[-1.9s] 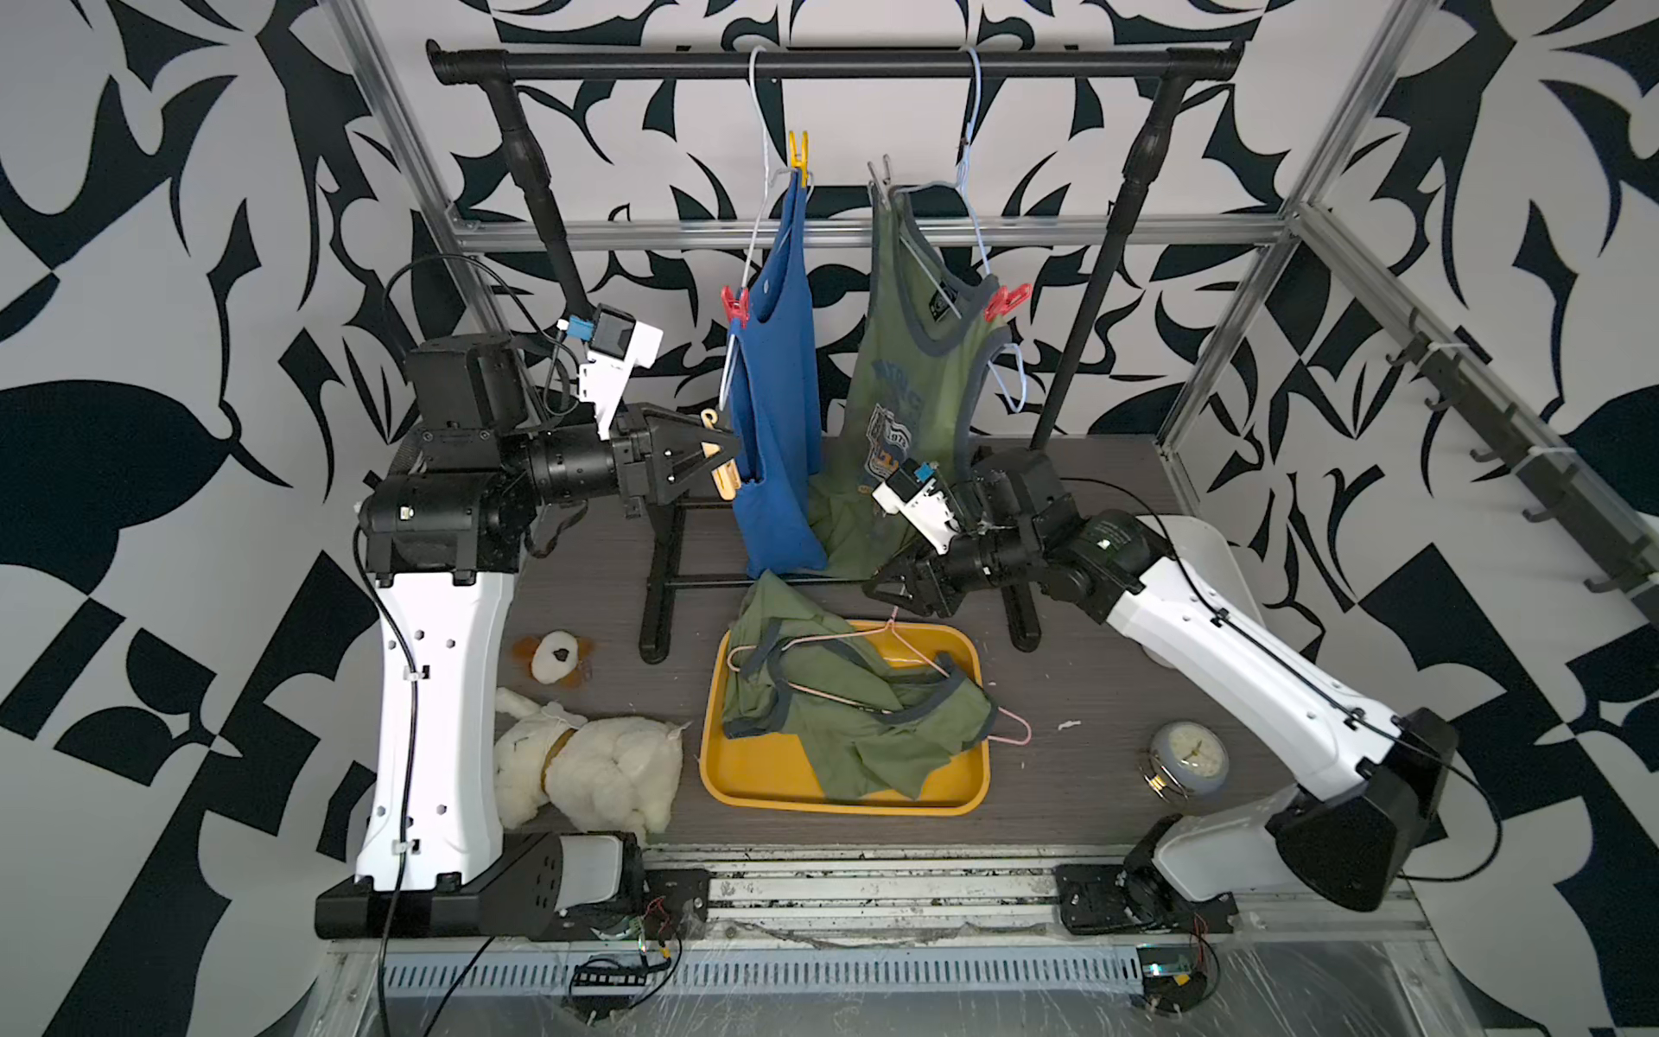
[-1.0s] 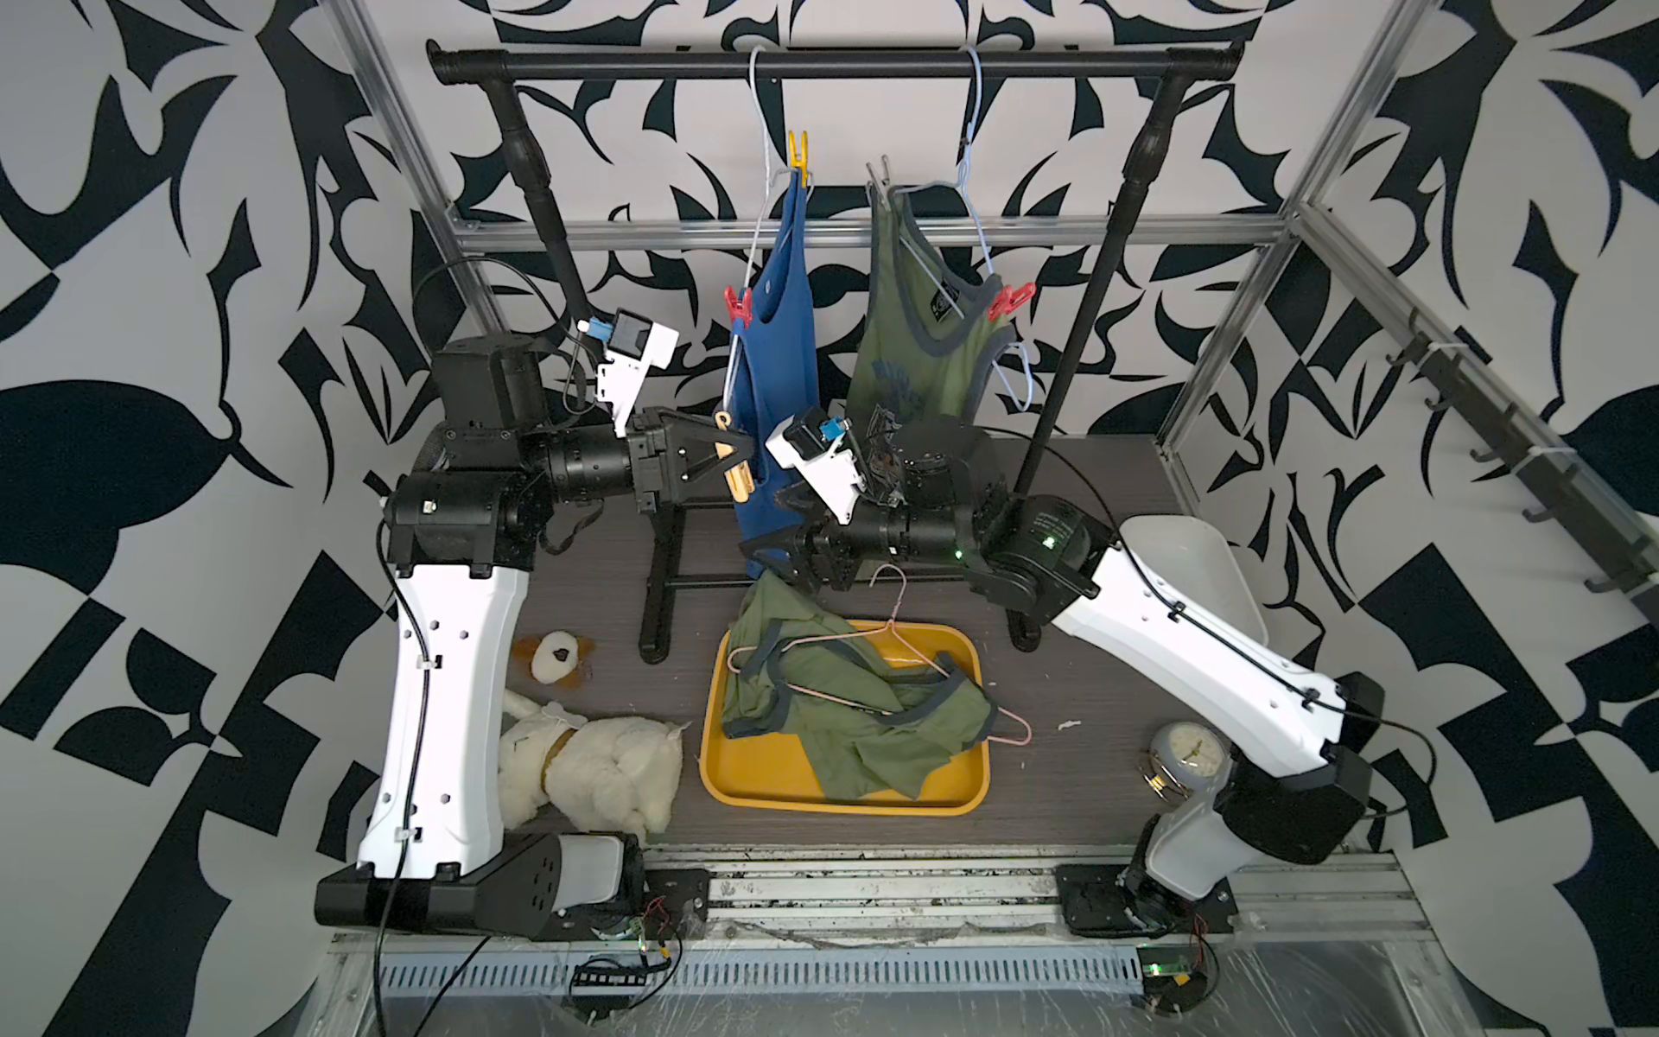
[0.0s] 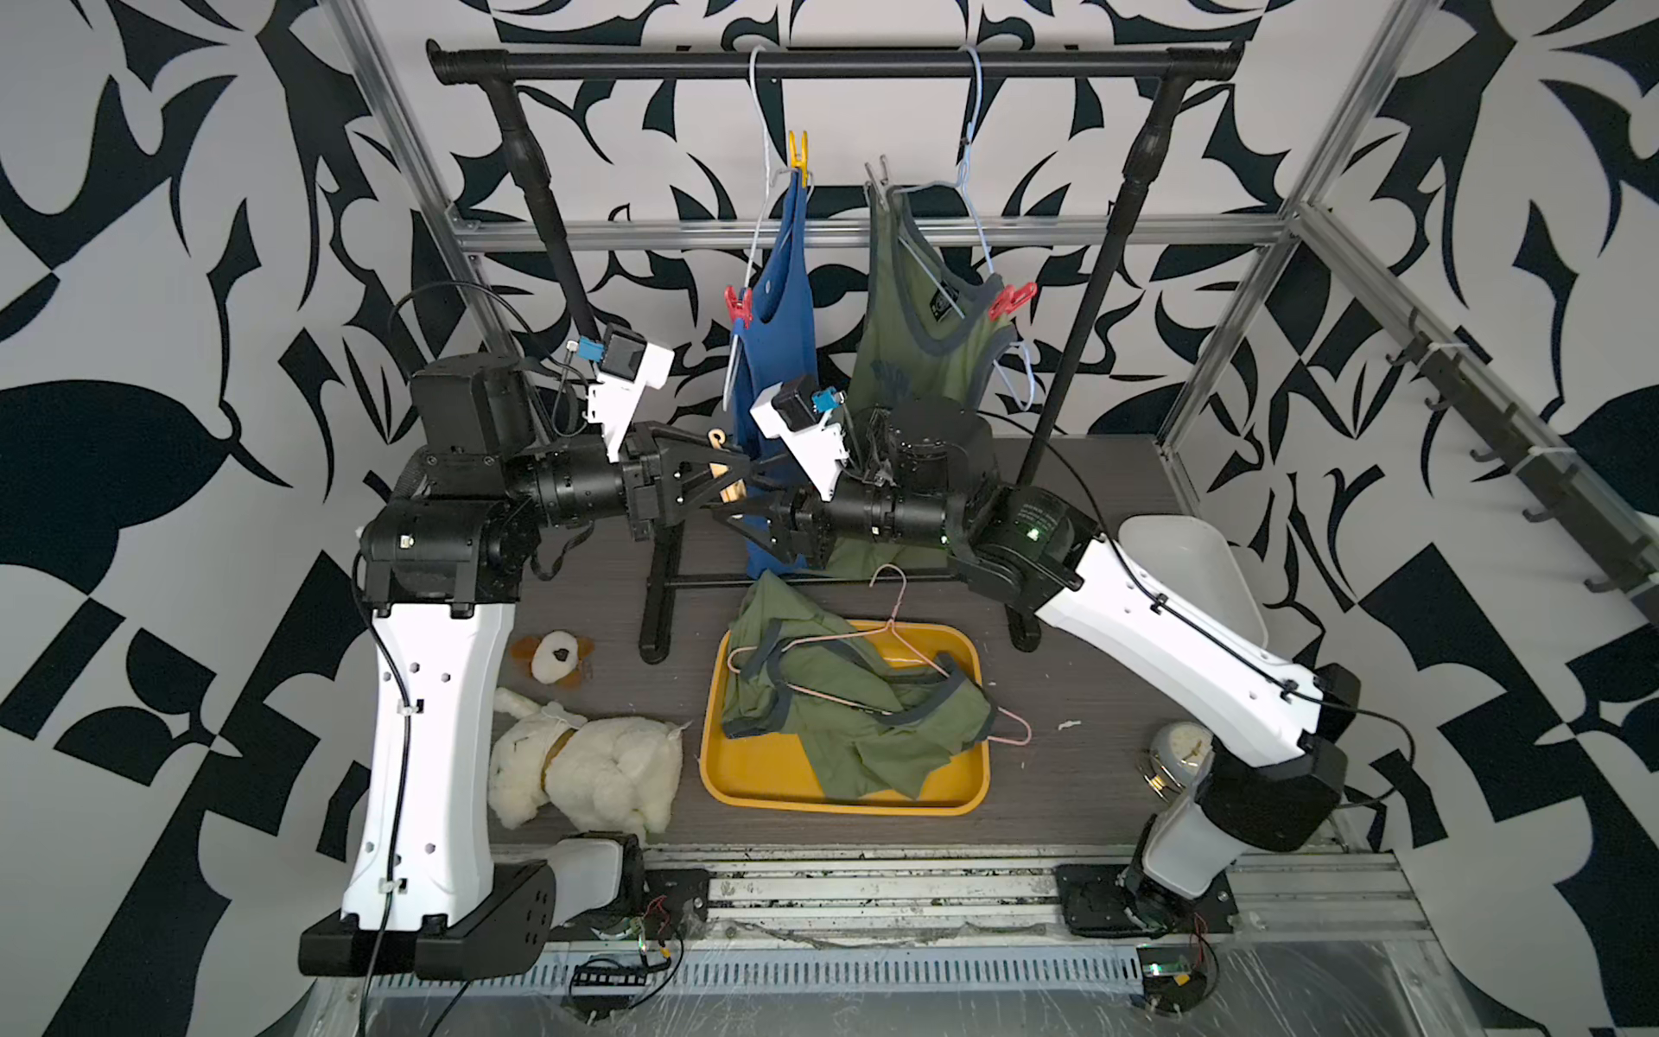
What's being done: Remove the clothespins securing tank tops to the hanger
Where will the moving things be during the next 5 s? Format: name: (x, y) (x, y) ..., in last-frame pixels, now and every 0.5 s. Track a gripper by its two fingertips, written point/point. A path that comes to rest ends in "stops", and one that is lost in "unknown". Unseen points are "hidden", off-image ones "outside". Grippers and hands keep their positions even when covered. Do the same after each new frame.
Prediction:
pale orange clothespin: (726, 469) (721, 476) (739, 475) (838, 519) (1029, 563) hidden hidden hidden (1177, 609) hidden (1177, 609)
left gripper: (747, 459)/(744, 472) (742, 466)/(739, 479) (736, 451)/(735, 497) (725, 421)/(730, 467) (733, 429)/(738, 451) (744, 459)/(749, 474) (736, 469)/(747, 490) (736, 469)/(749, 490) (743, 471)/(753, 490) (738, 488)/(749, 512) (736, 493)/(749, 517)
right gripper: (716, 495)/(723, 518) (711, 493)/(719, 516) (730, 495)/(734, 512) (828, 546)/(833, 559) (1039, 584)/(1043, 599) (1130, 588)/(1135, 599) (1151, 588)/(1159, 601) (1146, 586)/(1159, 607) (1092, 546)/(1105, 567) (932, 611)/(945, 629) (904, 631)/(917, 649)

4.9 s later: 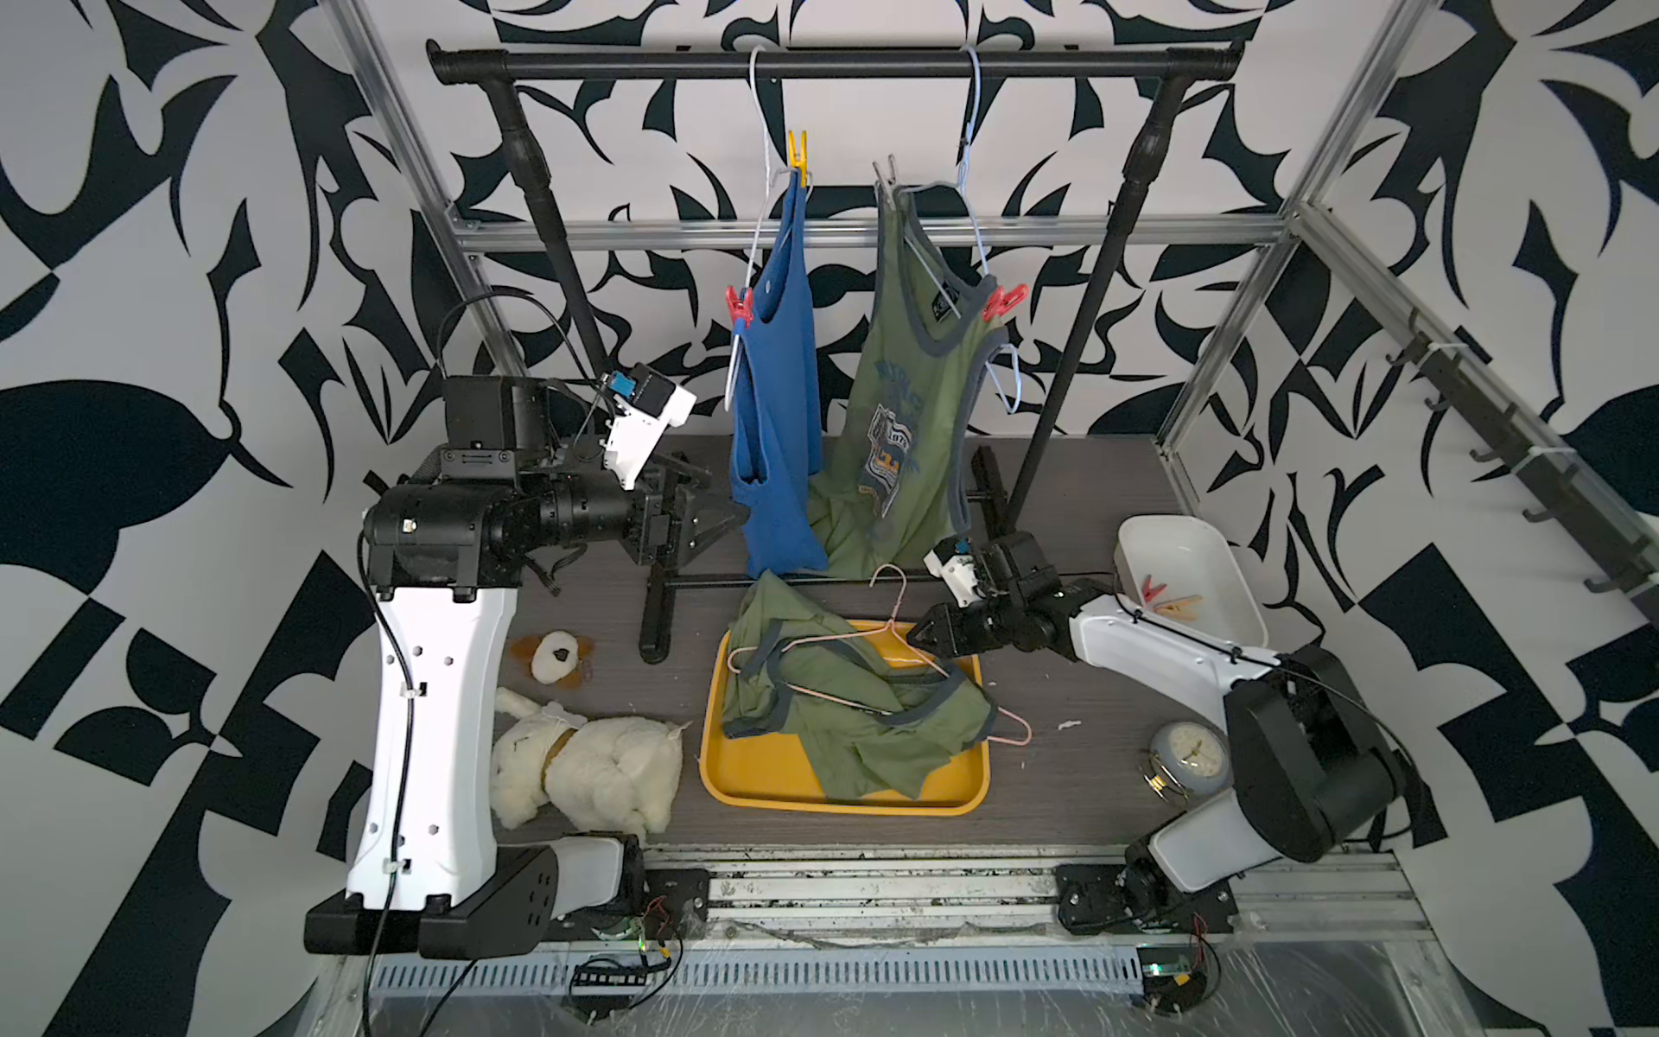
pink wire hanger: (879, 669) (879, 669) (873, 671) (877, 628) (887, 614) (876, 610) (863, 605) (854, 612) (863, 618) (873, 618) (842, 588)
left gripper: (736, 493)/(749, 516) (736, 497)/(749, 520) (728, 512)/(739, 536) (734, 539)/(742, 560) (744, 552)/(752, 570) (748, 557)/(752, 577) (751, 566)/(752, 580) (729, 564)/(729, 574) (704, 559)/(704, 569) stops
right gripper: (907, 630)/(920, 648) (890, 634)/(903, 650) (872, 633)/(881, 644) (873, 591)/(878, 601) (874, 578)/(879, 588) (856, 574)/(861, 584) (842, 571)/(848, 581) (832, 579)/(837, 589) (847, 582)/(852, 593) (869, 583)/(875, 594) (850, 559)/(855, 569)

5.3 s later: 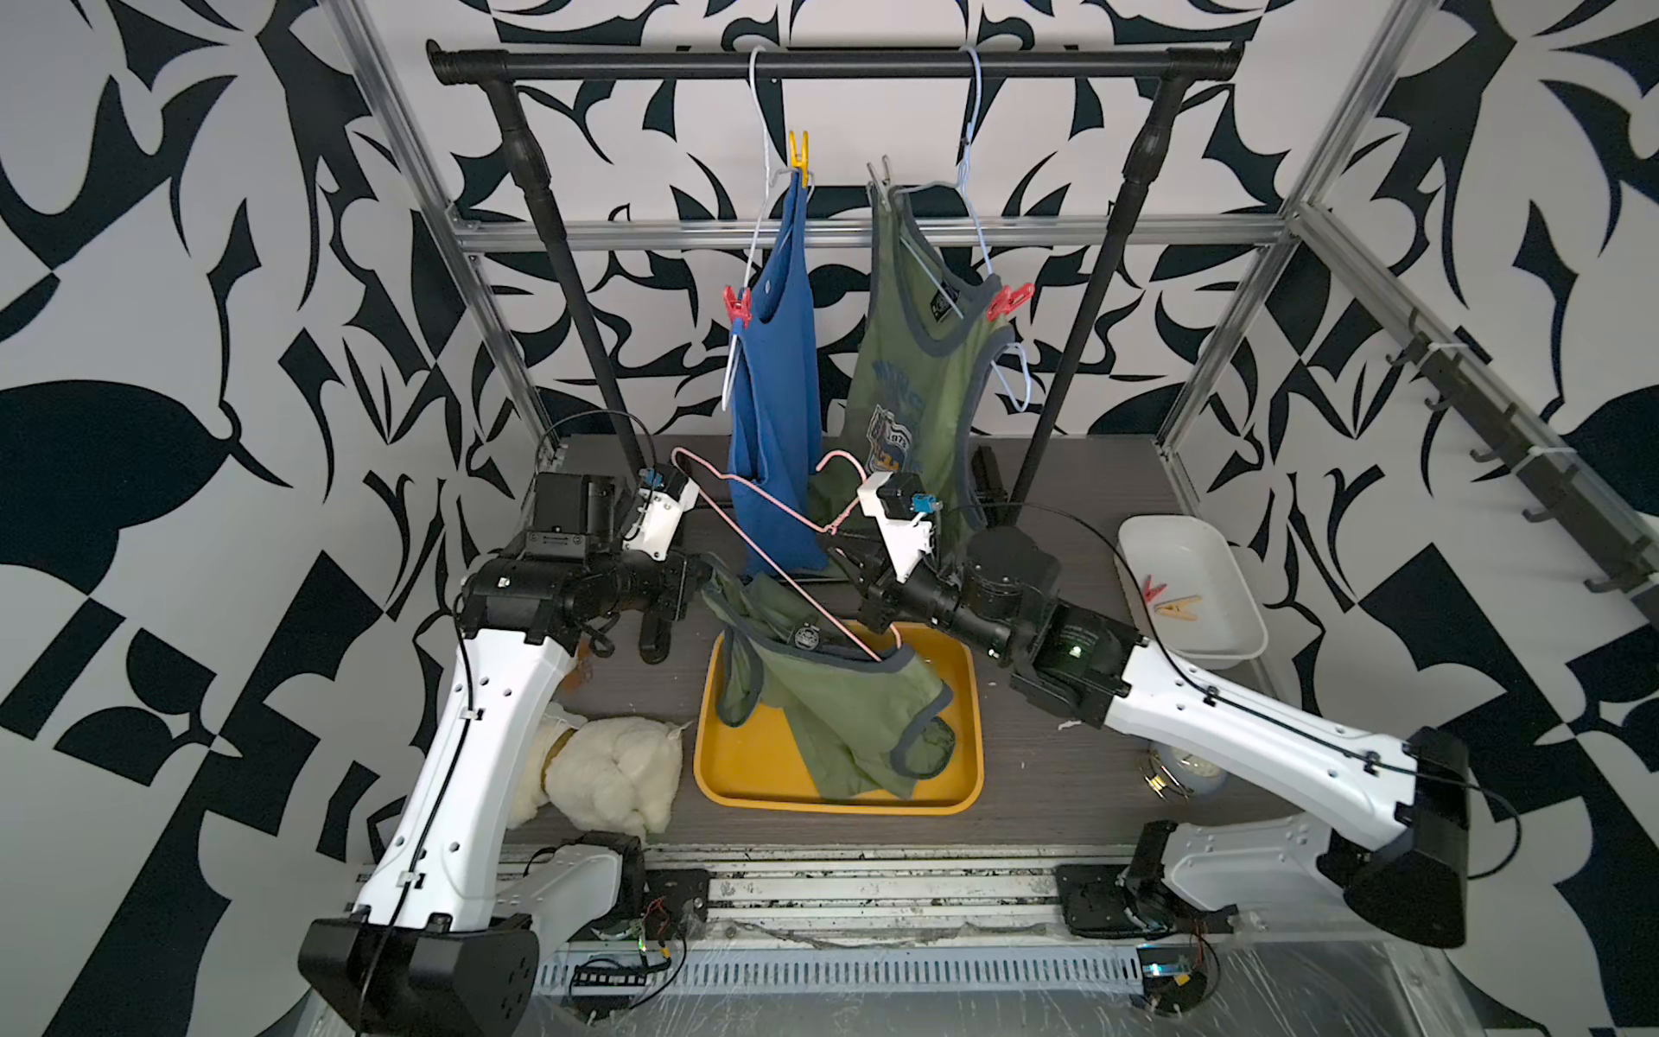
pink wire hanger: (809, 560) (775, 531) (753, 512) (750, 509) (811, 549) (1006, 629) (1122, 583) (1099, 460) (1087, 372) (1085, 296) (1083, 220)
left gripper: (710, 570)/(710, 581) (735, 604)/(731, 615) (755, 629)/(747, 644) (770, 638)/(753, 665) (753, 598)/(734, 632) (730, 529)/(714, 561) (682, 495)/(675, 526) (671, 513)/(666, 544) (681, 517)/(674, 548) (693, 515)/(685, 546) (705, 513)/(695, 544)
right gripper: (822, 534)/(827, 544) (796, 507)/(801, 517) (776, 487)/(781, 498) (764, 481)/(770, 491) (809, 515)/(814, 525) (983, 580)/(989, 591) (1105, 531)/(1110, 542) (1048, 423)/(1053, 433) (1045, 338)/(1050, 348) (1064, 261)/(1069, 271) (1083, 184)/(1089, 194)

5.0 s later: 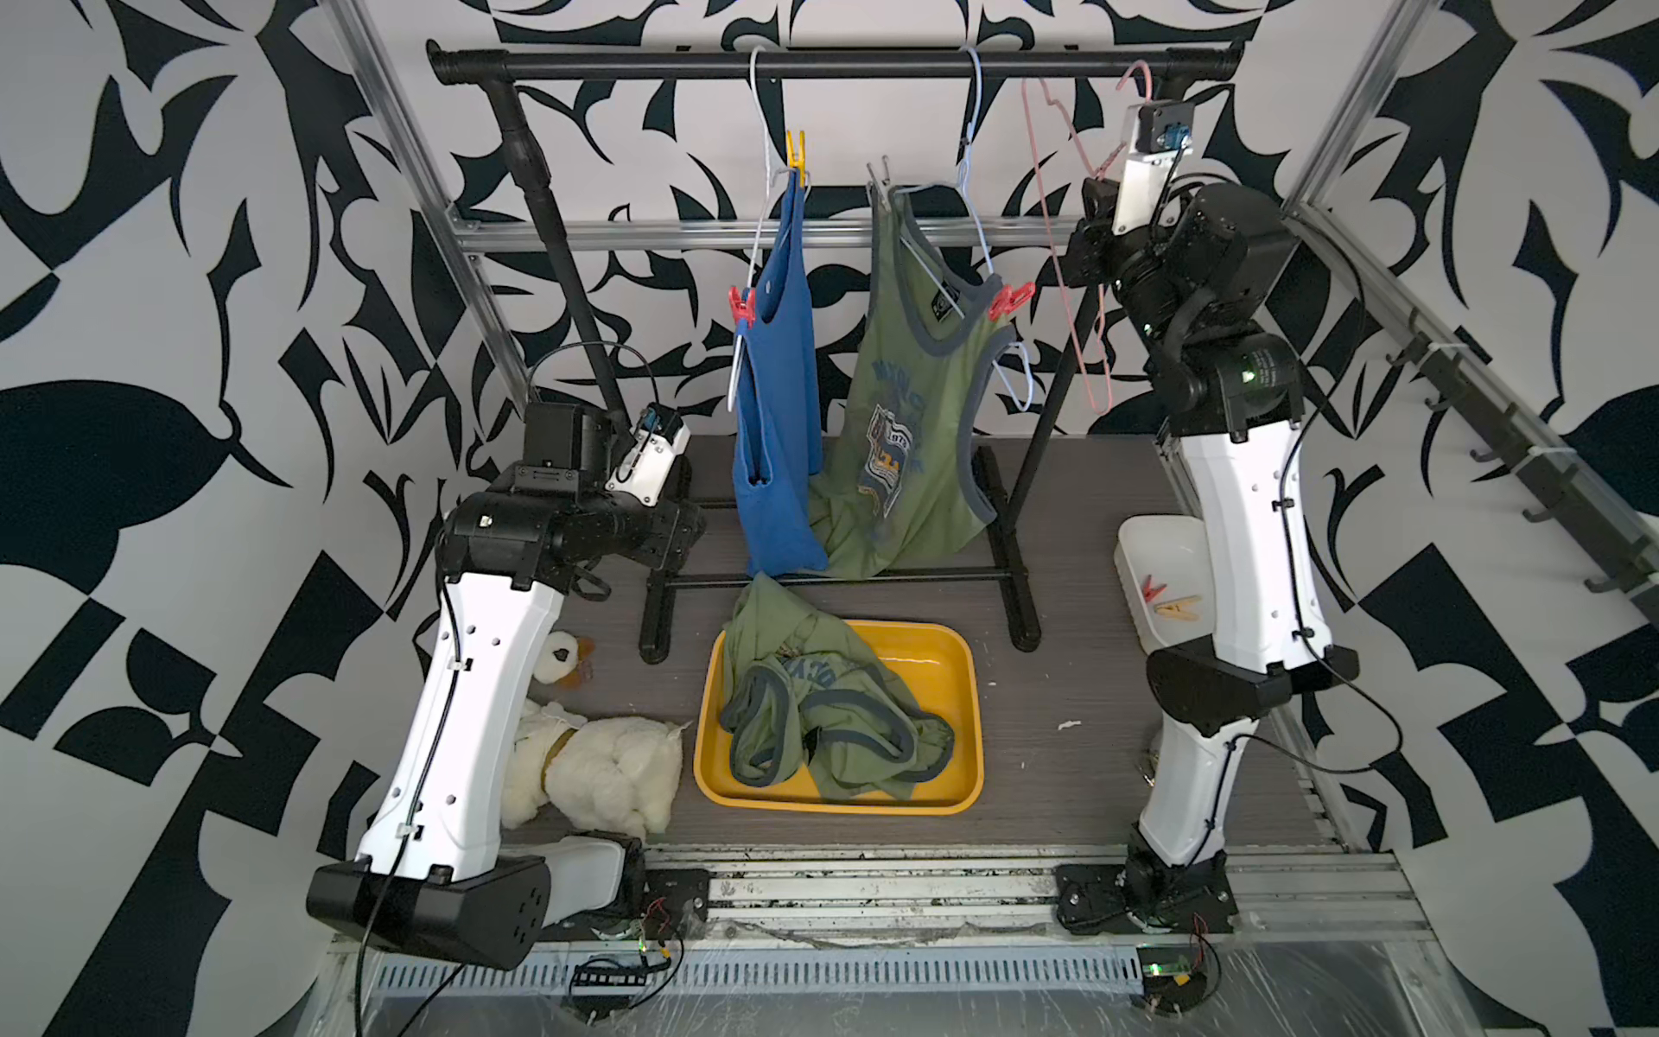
pink wire hanger: (1083, 220) (1085, 200) (1087, 180) (1090, 169) (1087, 181) (1080, 209) (1091, 235) stops
right gripper: (1083, 184)/(1089, 194) (1088, 168)/(1094, 177) (1092, 152)/(1099, 161) (1094, 143)/(1102, 150) (1086, 150)/(1099, 157) (1075, 165)/(1101, 170) (1095, 205)/(1116, 240) (1081, 267)/(1091, 326) (985, 340)/(1001, 381) (954, 386)/(982, 436) (967, 371)/(989, 419)

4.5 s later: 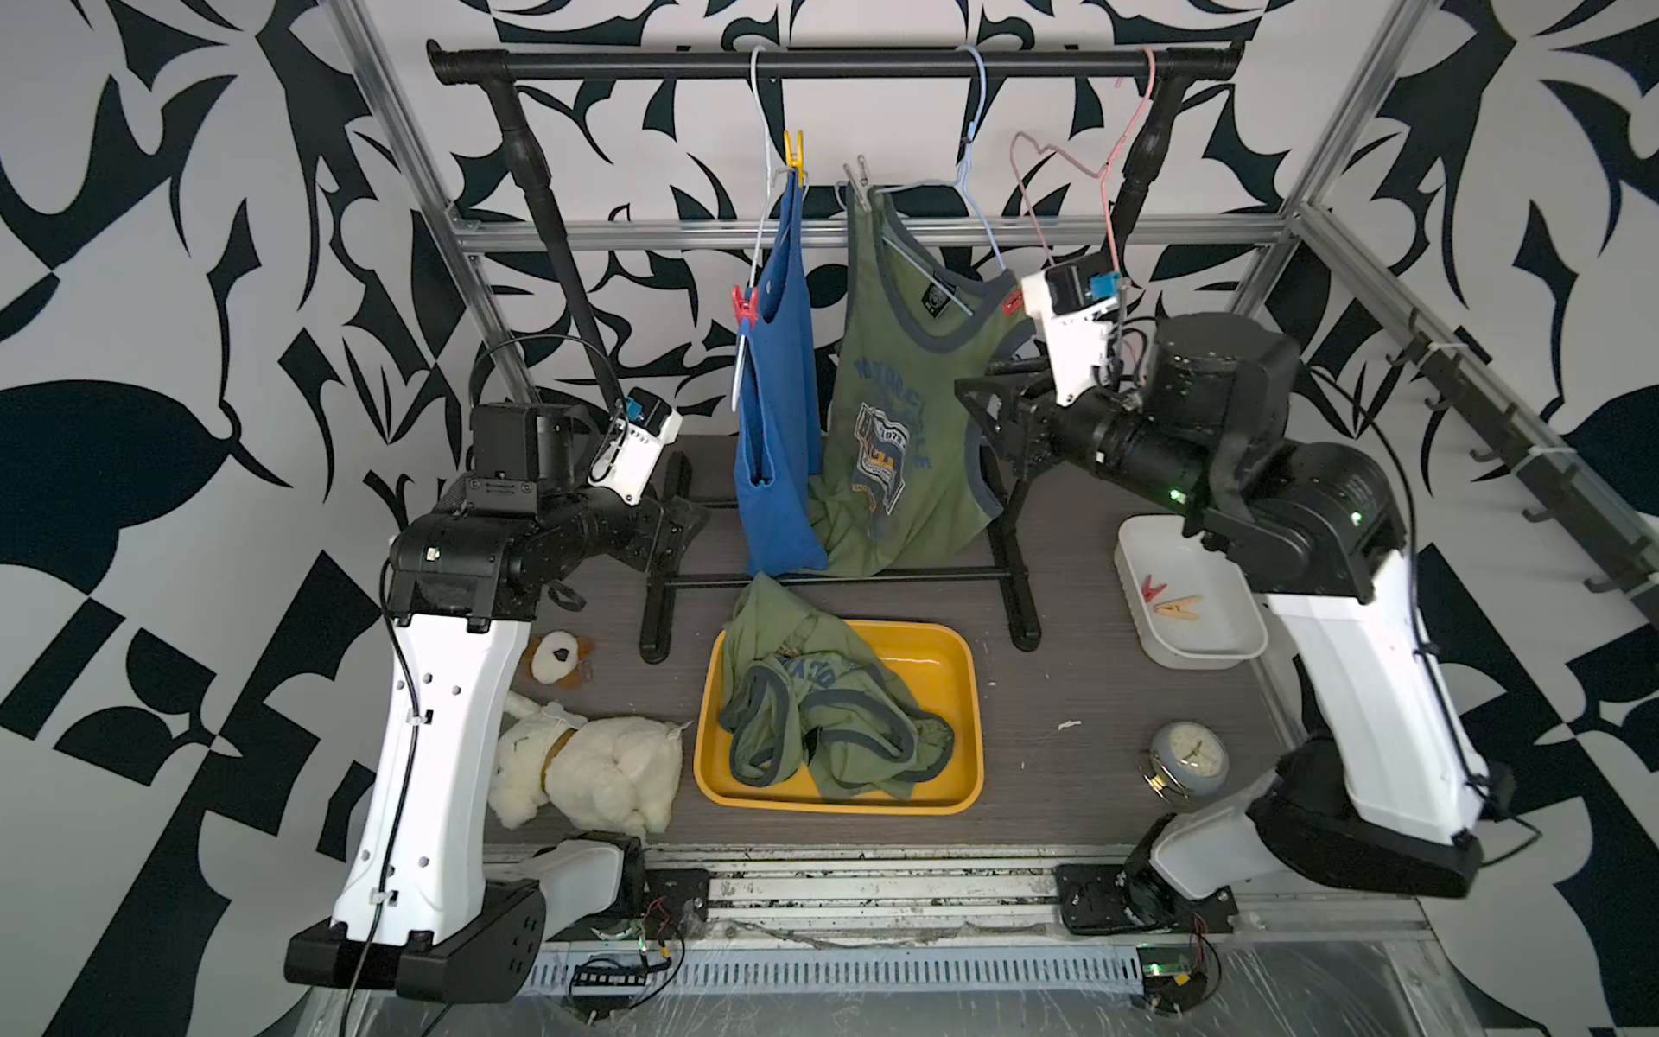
green tank top with motorcycle print: (907, 402) (906, 402) (905, 402) (904, 401) (903, 400) (900, 399) (892, 397) (890, 395) (889, 382) (894, 362) (914, 353)
light blue wire hanger: (959, 241) (959, 242) (959, 243) (958, 243) (956, 240) (951, 238) (938, 236) (931, 234) (930, 212) (941, 180) (973, 159)
red clothespin: (1027, 298) (1023, 299) (1019, 300) (1016, 301) (1014, 301) (1010, 301) (993, 303) (991, 298) (992, 277) (1008, 250) (1050, 237)
off-white clothespin: (858, 181) (863, 180) (868, 179) (869, 177) (863, 174) (857, 169) (853, 161) (840, 164) (835, 144) (841, 116) (862, 91)
right gripper: (954, 386)/(982, 436) (967, 371)/(989, 419) (980, 356)/(996, 402) (988, 349)/(1000, 391) (988, 354)/(999, 388) (986, 359)/(996, 385) (977, 363)/(985, 376) (974, 361)/(981, 372) (972, 342)/(980, 354) (986, 318)/(994, 331) (1022, 310)/(1030, 322)

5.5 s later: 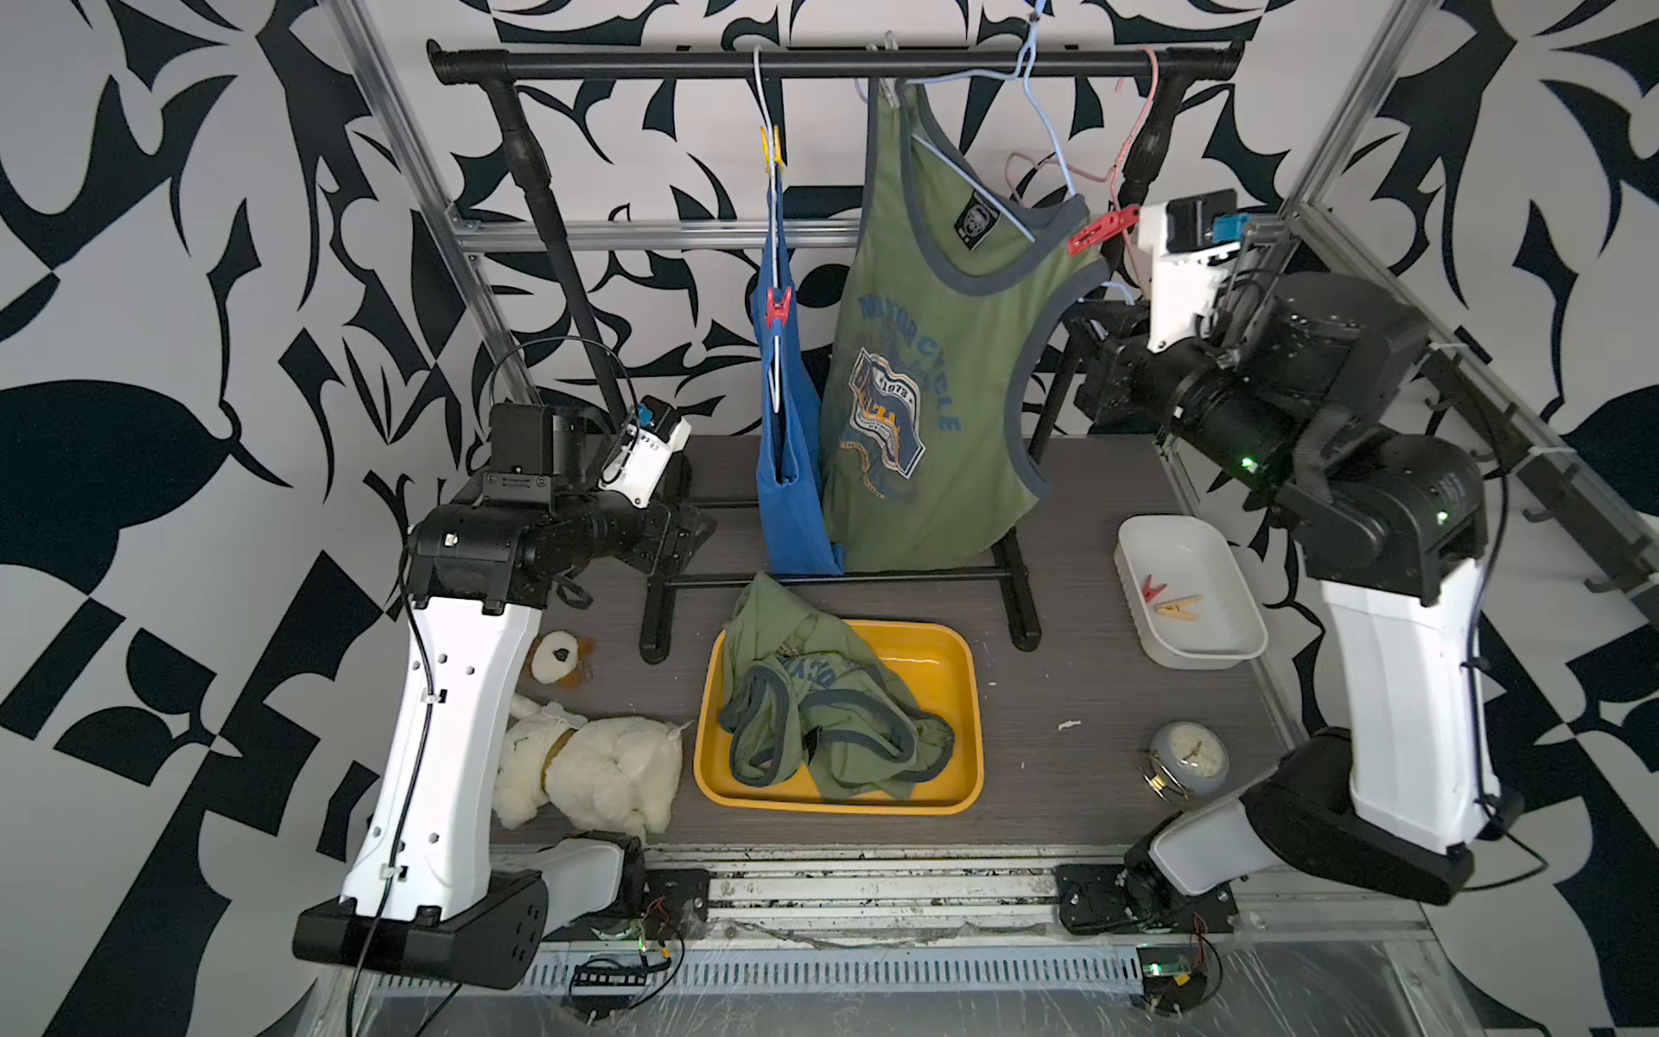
green tank top with motorcycle print: (943, 350) (958, 350) (973, 350) (1001, 347) (1045, 340) (1075, 357) (1040, 409) (944, 452) (888, 501) (874, 563) (840, 614)
light blue wire hanger: (1013, 143) (1043, 140) (1073, 137) (1117, 127) (1200, 92) (1252, 75) (1177, 125) (1031, 197) (948, 263) (907, 350) (842, 423)
red clothespin: (1102, 231) (1150, 237) (1197, 243) (1266, 253) (1405, 268) (1497, 295) (1412, 315) (1243, 315) (1139, 358) (1091, 430) (998, 469)
off-white clothespin: (889, 65) (901, 53) (913, 41) (923, 19) hidden hidden hidden (800, 65) (723, 181) (689, 324) (666, 428)
left gripper: (716, 521)/(700, 550) (716, 521)/(700, 550) (716, 521)/(700, 550) (716, 521)/(700, 550) (714, 533)/(699, 560) (710, 544)/(693, 572) (694, 560)/(672, 590) (679, 583)/(652, 614) (689, 573)/(660, 607) (708, 547)/(677, 581) (700, 534)/(674, 565)
right gripper: (1065, 309)/(1076, 319) (1101, 322)/(1115, 327) (1137, 336)/(1154, 335) (1192, 358)/(1212, 353) (1281, 386)/(1309, 379) (1335, 422)/(1371, 410) (1285, 442)/(1317, 429) (1173, 429)/(1197, 416) (1104, 456)/(1123, 443) (1071, 518)/(1086, 506) (1001, 550)/(1013, 537)

